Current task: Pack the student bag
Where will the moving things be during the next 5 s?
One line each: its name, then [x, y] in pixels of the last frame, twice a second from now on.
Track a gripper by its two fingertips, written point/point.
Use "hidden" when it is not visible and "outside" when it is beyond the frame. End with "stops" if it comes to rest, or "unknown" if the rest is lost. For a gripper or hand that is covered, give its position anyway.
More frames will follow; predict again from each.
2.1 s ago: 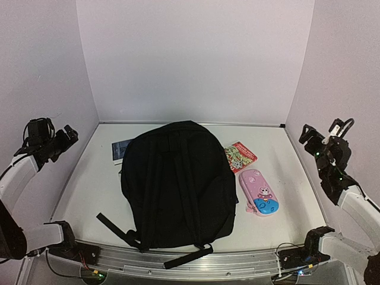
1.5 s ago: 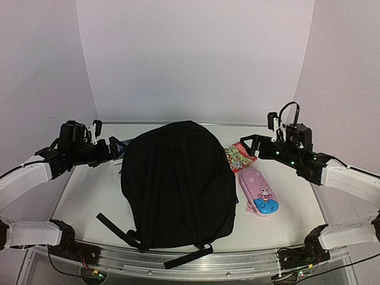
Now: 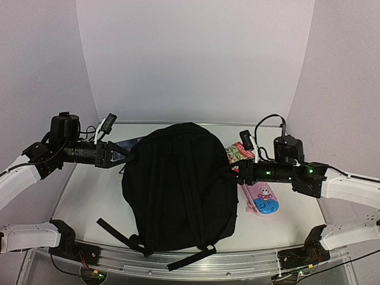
black backpack: [179, 189] [180, 182] [181, 170] [182, 169] [183, 169] [182, 168] [182, 169] [180, 174] [179, 177] stops
robot's left gripper: [130, 157]/[134, 157] [136, 150]/[136, 150] [140, 141]/[140, 141] [142, 134]/[143, 134] [145, 133]/[145, 133] [145, 133]/[145, 133] [144, 134]/[144, 133] [139, 143]/[139, 143] [137, 146]/[137, 146] stops
robot's right gripper: [221, 170]/[227, 168] [222, 151]/[222, 151] [211, 135]/[217, 135] [218, 128]/[232, 129] [173, 191]/[182, 190] [165, 197]/[173, 197] [151, 184]/[151, 184] [127, 199]/[128, 198] [121, 219]/[139, 209] [159, 203]/[176, 195] [178, 197]/[187, 194]

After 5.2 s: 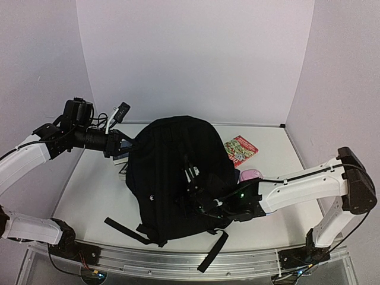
black backpack: [179, 179] [180, 179] [180, 179] [180, 179] [179, 179] [180, 178] [182, 177] [187, 175] stops
robot's left gripper: [139, 146]/[140, 146] [140, 147]/[140, 147] [140, 147]/[140, 147] [136, 146]/[141, 150] [117, 168]/[125, 169] [123, 187]/[129, 185] [133, 198]/[139, 198] [142, 197]/[147, 198] [145, 195]/[146, 195] [143, 192]/[143, 192] [143, 193]/[143, 193]
robot's right gripper: [175, 200]/[184, 197] [152, 204]/[164, 199] [148, 201]/[157, 197] [138, 198]/[139, 197] [140, 195]/[140, 195] [146, 194]/[146, 194] [146, 190]/[147, 190] [149, 188]/[149, 188] [149, 183]/[155, 184] [160, 194]/[171, 194] [155, 204]/[163, 203]

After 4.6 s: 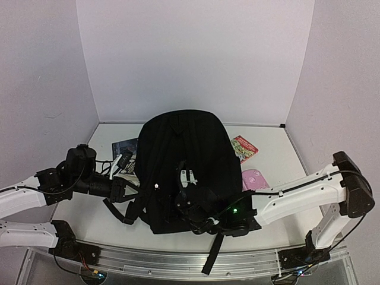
robot's left gripper: [143, 193]/[143, 193] [143, 193]/[143, 193] [141, 190]/[141, 190] [141, 192]/[141, 192] [142, 195]/[142, 195] [139, 192]/[139, 192] [139, 192]/[139, 192] [136, 189]/[136, 189] stops
robot's right gripper: [159, 198]/[168, 197] [155, 204]/[161, 203] [162, 211]/[162, 211] [162, 206]/[170, 206] [150, 191]/[158, 190] [150, 193]/[155, 193] [156, 193]/[156, 193] [161, 219]/[161, 219] [161, 240]/[161, 240] [160, 225]/[180, 221] [226, 146]/[247, 154]

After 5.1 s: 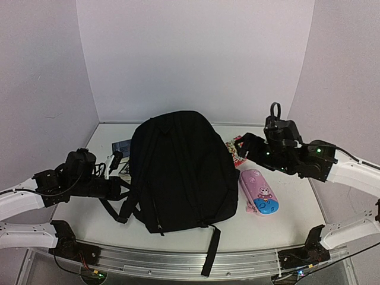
black backpack: [183, 173] [182, 173] [178, 171] [178, 169] stops
navy blue wallet: [229, 178] [229, 178] [229, 178] [229, 178] [229, 178] [229, 178] [245, 164] [228, 138] [192, 134] [182, 130] [171, 128]
robot's left gripper: [134, 190]/[134, 190] [134, 190]/[134, 190] [129, 184]/[136, 184] [124, 185]/[138, 185] [123, 184]/[139, 183] [119, 184]/[136, 184] [117, 178]/[134, 177] [139, 147]/[155, 145] [165, 143]/[176, 140] [171, 137]/[175, 134] [169, 136]/[171, 134]
robot's right gripper: [236, 144]/[256, 154] [238, 171]/[249, 178] [230, 178]/[239, 184] [234, 184]/[242, 191] [229, 185]/[236, 191] [230, 184]/[232, 185] [245, 174]/[245, 174] [253, 130]/[253, 130] [199, 146]/[199, 146] [192, 140]/[192, 140] [187, 143]/[195, 146]

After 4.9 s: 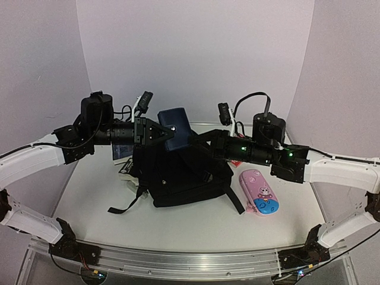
black backpack: [179, 167] [179, 167] [179, 167] [181, 166] [183, 165] [184, 165] [186, 166] [187, 166] stops
navy blue wallet: [175, 129] [143, 126] [140, 137] [138, 140] [144, 150] [150, 160] [154, 167] [162, 166] [164, 168] [167, 175] [169, 176]
robot's left gripper: [171, 135]/[173, 134] [140, 132]/[142, 129] [137, 142]/[139, 140] [134, 145]/[136, 143] [142, 155]/[144, 152] [150, 165]/[153, 163] [150, 170]/[153, 168] [160, 170]/[162, 167] [162, 173]/[164, 169] [162, 179]/[164, 176] [165, 178]/[168, 175]
robot's right gripper: [190, 141]/[194, 143] [169, 181]/[187, 173] [158, 172]/[174, 168] [165, 172]/[172, 170] [174, 168]/[174, 168] [178, 165]/[178, 165] [179, 166]/[179, 166] [179, 164]/[179, 164] [180, 164]/[180, 164] [179, 168]/[179, 168] [179, 171]/[179, 171]

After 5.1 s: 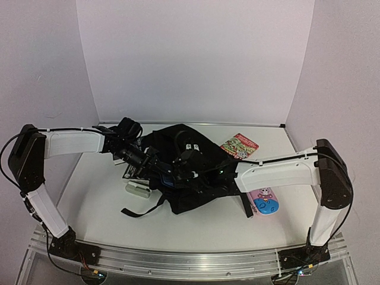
robot's left gripper: [166, 178]/[169, 175] [169, 170]/[170, 166] [174, 175]/[177, 172] [164, 173]/[172, 166] [168, 172]/[168, 172] [180, 179]/[180, 179] [164, 173]/[172, 168] [165, 191]/[174, 193] [171, 196]/[178, 200] [172, 201]/[177, 204] [175, 201]/[175, 201]
robot's right gripper: [180, 172]/[180, 172] [179, 169]/[179, 169] [179, 171]/[179, 171] [180, 172]/[180, 172] [180, 172]/[180, 172] [180, 173]/[180, 173] [177, 161]/[193, 165] [205, 156]/[224, 161] [209, 156]/[227, 162] [209, 157]/[227, 163] [207, 160]/[225, 165]

